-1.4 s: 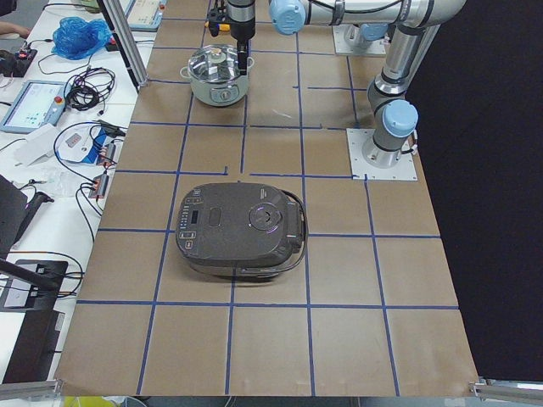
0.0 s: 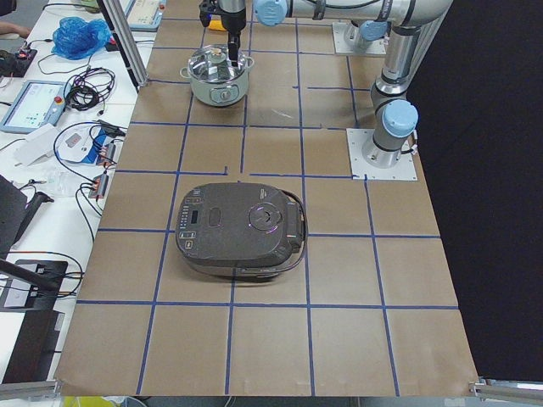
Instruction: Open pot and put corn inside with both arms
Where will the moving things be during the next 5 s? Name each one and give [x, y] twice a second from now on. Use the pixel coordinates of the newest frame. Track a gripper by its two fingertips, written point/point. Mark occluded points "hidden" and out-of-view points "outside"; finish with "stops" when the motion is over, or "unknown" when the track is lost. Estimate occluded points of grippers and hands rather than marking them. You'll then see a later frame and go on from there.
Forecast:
glass pot lid: [217, 63] [217, 63] [217, 63] [217, 63] [217, 60] [217, 57] [213, 64] [205, 88] [198, 112] [199, 134] [203, 140]
left gripper: [234, 67]/[234, 60] [228, 64]/[228, 58] [221, 61]/[221, 55] [214, 59]/[214, 53] [214, 55]/[214, 50] [214, 51]/[214, 46] [211, 58]/[211, 53] [203, 82]/[203, 78] [195, 107]/[196, 102] [197, 132]/[198, 126] [200, 137]/[201, 132]

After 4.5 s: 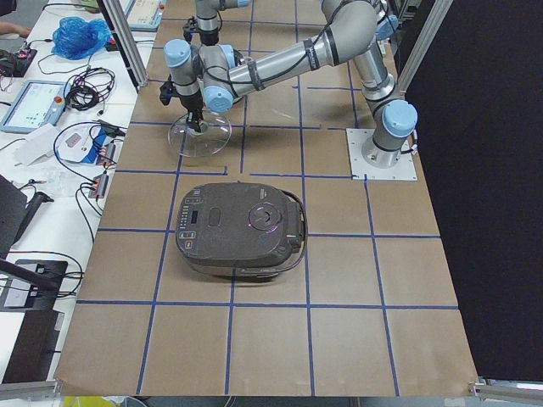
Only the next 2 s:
glass pot lid: [199, 134] [203, 140] [205, 142] stops
left gripper: [197, 131]/[198, 126] [200, 137]/[201, 132] [198, 138]/[199, 131] [198, 131]/[200, 122] [216, 96]/[217, 88]
right gripper: [211, 68]/[211, 63] [214, 72]/[214, 67] [220, 42]/[220, 36] [226, 14]/[226, 8] outside

